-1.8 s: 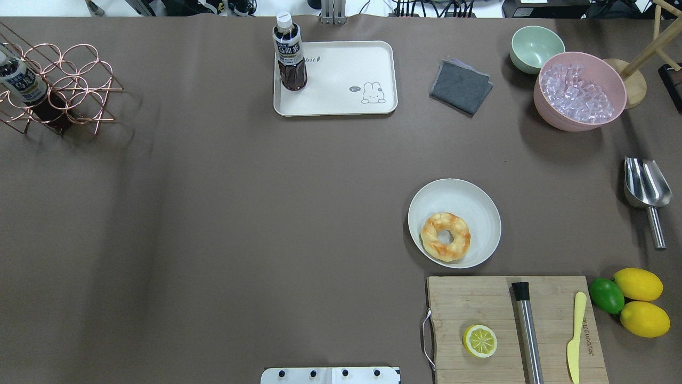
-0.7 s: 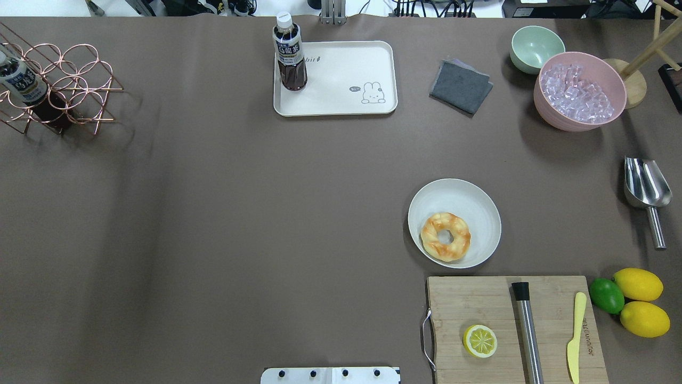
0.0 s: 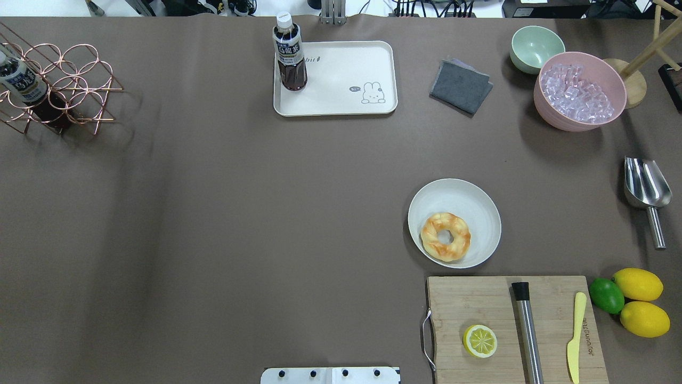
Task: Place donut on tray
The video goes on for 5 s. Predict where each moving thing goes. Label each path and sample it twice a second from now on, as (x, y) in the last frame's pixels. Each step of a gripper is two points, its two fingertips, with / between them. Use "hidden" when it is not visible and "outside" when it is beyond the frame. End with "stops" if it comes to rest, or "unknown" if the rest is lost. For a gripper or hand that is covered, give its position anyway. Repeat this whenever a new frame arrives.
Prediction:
black robot gripper: outside outside outside outside outside outside outside (625, 171)/(629, 174) (569, 188)/(574, 191) (523, 201)/(529, 205) (491, 211)/(496, 214)

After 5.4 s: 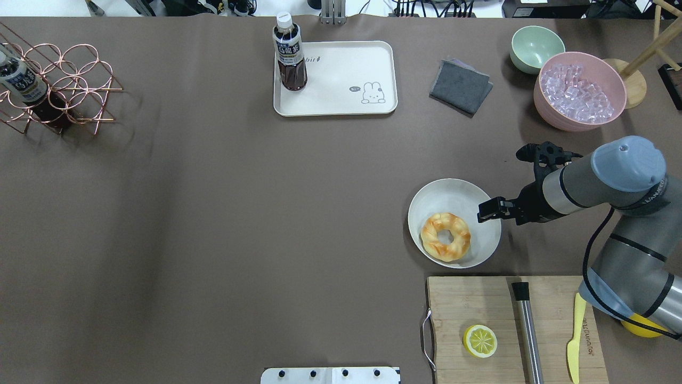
white round plate: (454, 223) (454, 223) (454, 223) (447, 222) (439, 220) (426, 193) (412, 153) (395, 121) (378, 91) (365, 73) (359, 70)
golden glazed donut: (445, 237) (445, 237) (445, 237) (438, 236) (430, 234) (417, 206) (402, 166) (385, 134) (367, 103) (356, 83) (350, 81)
black robot gripper: (477, 215)/(484, 218) (479, 219)/(485, 220) (483, 221)/(487, 222) (481, 221)/(484, 221) (478, 220)/(481, 221) (467, 195)/(470, 196) (453, 159)/(455, 160) (434, 128)/(437, 129) (415, 98)/(417, 100) (402, 79)/(404, 81) (394, 76)/(396, 78)

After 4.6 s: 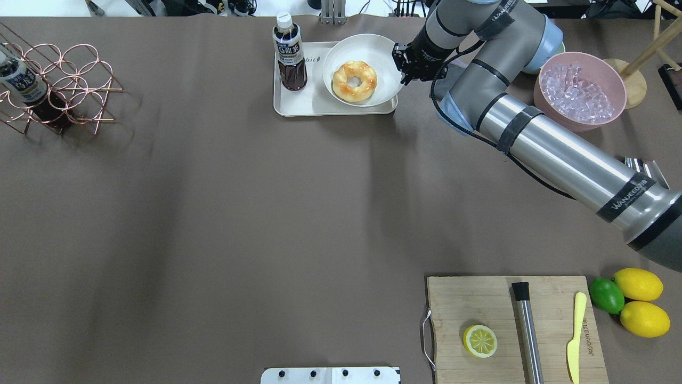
pink bowl of ice: (580, 92) (580, 92) (580, 92) (580, 92) (580, 92) (580, 92) (582, 92) (617, 88) stops
black robot gripper: (400, 77)/(402, 79) (393, 76)/(395, 78) (387, 74)/(389, 77) (385, 69)/(388, 76) (385, 59)/(388, 69) (384, 48)/(389, 62) (478, 80)/(482, 93) (579, 108)/(578, 118) (613, 137)/(614, 145) (643, 163)/(646, 170) outside

